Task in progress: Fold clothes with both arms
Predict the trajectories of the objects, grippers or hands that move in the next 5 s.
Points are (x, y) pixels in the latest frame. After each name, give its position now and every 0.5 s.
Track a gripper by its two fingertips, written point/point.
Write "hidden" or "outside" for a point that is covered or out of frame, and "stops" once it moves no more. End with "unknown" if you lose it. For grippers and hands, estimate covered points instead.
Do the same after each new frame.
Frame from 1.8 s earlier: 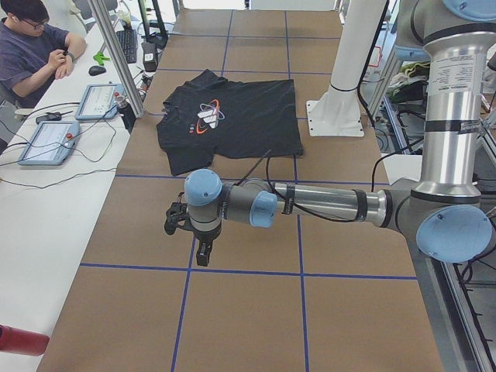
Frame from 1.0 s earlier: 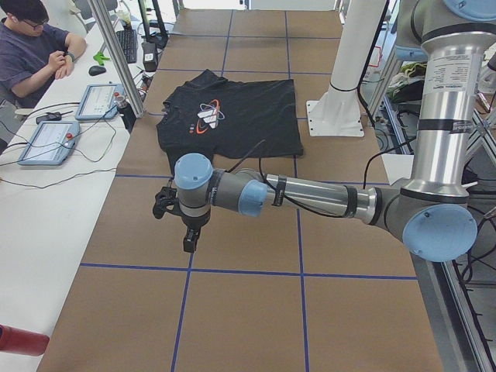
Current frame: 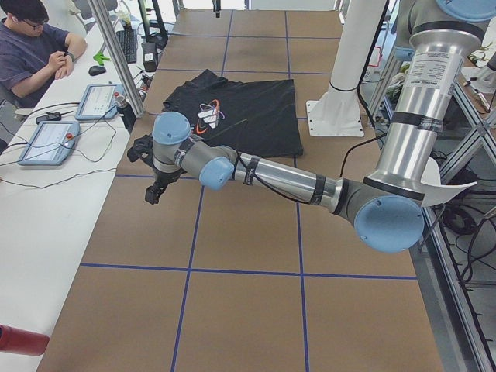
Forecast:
robot's right gripper: (219, 18)/(216, 13) (212, 36)/(209, 31) (207, 55)/(204, 49) (208, 66)/(205, 60) (211, 71)/(208, 66) stops

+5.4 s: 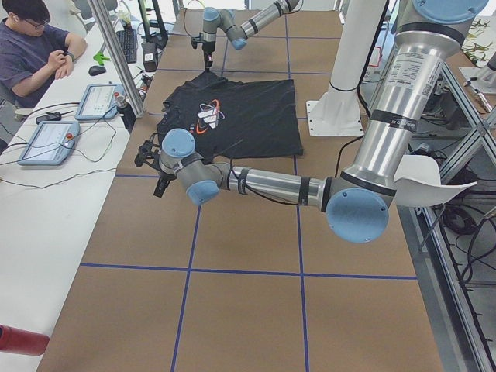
robot's left gripper: (161, 192)/(171, 171) (161, 191)/(171, 171) (160, 191)/(171, 170) (160, 192)/(171, 171) (161, 193)/(171, 172) (161, 192)/(171, 172) (160, 191)/(171, 171) (164, 182)/(173, 161) (173, 168)/(179, 149) (170, 171)/(175, 154) (172, 175)/(177, 159)
robot's right gripper: (209, 72)/(208, 70) (208, 69)/(208, 69) (205, 65)/(205, 65) (202, 77)/(202, 77) (192, 87)/(192, 87) (188, 91)/(188, 91) (187, 92)/(187, 89) (185, 84)/(187, 78) (188, 76)/(190, 72) stops

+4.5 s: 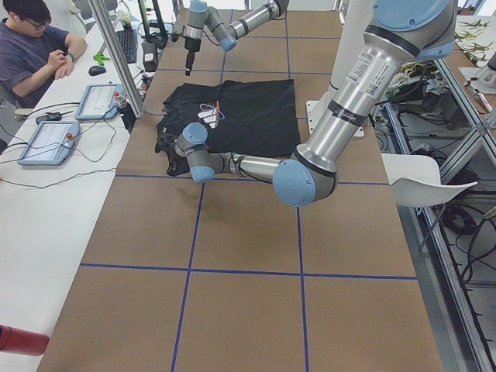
robot's left gripper: (170, 171)/(175, 154) (172, 175)/(177, 159) (171, 177)/(176, 162) (172, 176)/(176, 164) (174, 176)/(178, 165) (174, 175)/(177, 165) (174, 174)/(177, 165) (174, 173)/(176, 166) (173, 167)/(174, 167) (175, 153)/(175, 153) (198, 125)/(198, 125)

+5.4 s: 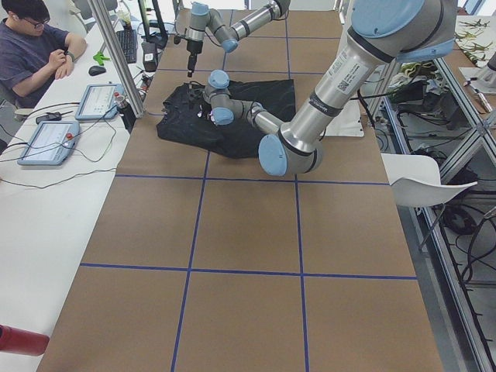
robot's left gripper: (204, 116)/(204, 115) (190, 120)/(190, 120) (191, 113)/(191, 112) (198, 105)/(198, 105) (201, 111)/(201, 100) (208, 117)/(208, 100) (229, 134)/(228, 115) (253, 146)/(252, 126) (281, 148)/(279, 130) (298, 152)/(295, 134) (300, 157)/(297, 140)
robot's right gripper: (191, 77)/(193, 72) (191, 77)/(193, 72) (193, 78)/(195, 73) (194, 79)/(196, 74) (195, 80)/(197, 75) (199, 77)/(201, 73) (219, 67)/(222, 65) (243, 58)/(246, 57) (255, 62)/(257, 60) stops

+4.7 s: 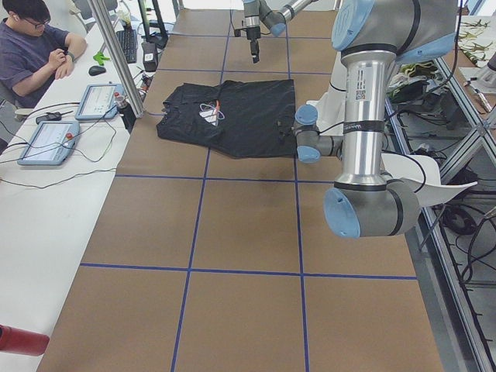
robot's left gripper: (299, 154)/(297, 137) (300, 158)/(298, 142) (300, 151)/(299, 145) (299, 147)/(299, 147) stops
robot's right gripper: (257, 62)/(259, 61) (257, 62)/(259, 61) (257, 62)/(259, 61) (260, 65)/(262, 63) (276, 72)/(277, 70) (288, 78)/(288, 74) (291, 80)/(291, 76) (292, 81)/(292, 78) stops

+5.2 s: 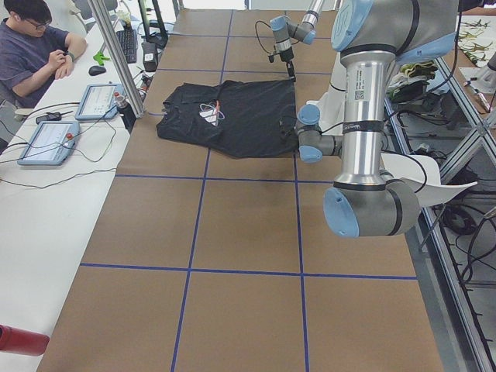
black printed T-shirt: (232, 118) (232, 117) (232, 117) (239, 116) (247, 114) (255, 112) (252, 111) (242, 112) (233, 112) (230, 112) (229, 112)
robot's left gripper: (299, 146)/(299, 145) (299, 146)/(299, 146) (299, 146)/(299, 145) (299, 143)/(299, 142) (309, 134)/(309, 133) (326, 121)/(326, 120) (316, 107)/(316, 106) (284, 105)/(284, 105) (252, 112)/(252, 111) (225, 118)/(225, 117) (211, 124)/(211, 124)
robot's right gripper: (296, 81)/(296, 79) (295, 80)/(295, 80) (293, 79)/(293, 79) (295, 76)/(295, 76) (304, 57)/(304, 57) (311, 49)/(311, 49) (297, 51)/(297, 51) (271, 46)/(271, 46) (249, 41)/(249, 41) (234, 45)/(234, 45) (221, 51)/(221, 52)

